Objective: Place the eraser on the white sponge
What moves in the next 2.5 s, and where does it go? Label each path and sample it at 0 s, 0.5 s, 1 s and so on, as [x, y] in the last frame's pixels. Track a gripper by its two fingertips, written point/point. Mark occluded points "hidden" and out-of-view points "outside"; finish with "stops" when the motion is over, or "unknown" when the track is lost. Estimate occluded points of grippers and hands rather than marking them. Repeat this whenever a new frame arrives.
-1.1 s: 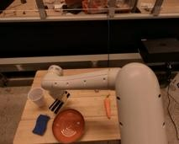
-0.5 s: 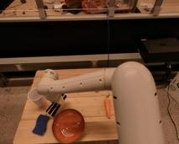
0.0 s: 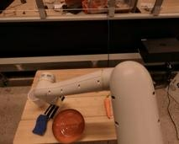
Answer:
robot's right gripper: [53, 105]/[49, 104] [48, 107]/[44, 106] [44, 111]/[40, 111] [38, 119]/[33, 119] [40, 119]/[30, 119] [45, 119]/[23, 118]

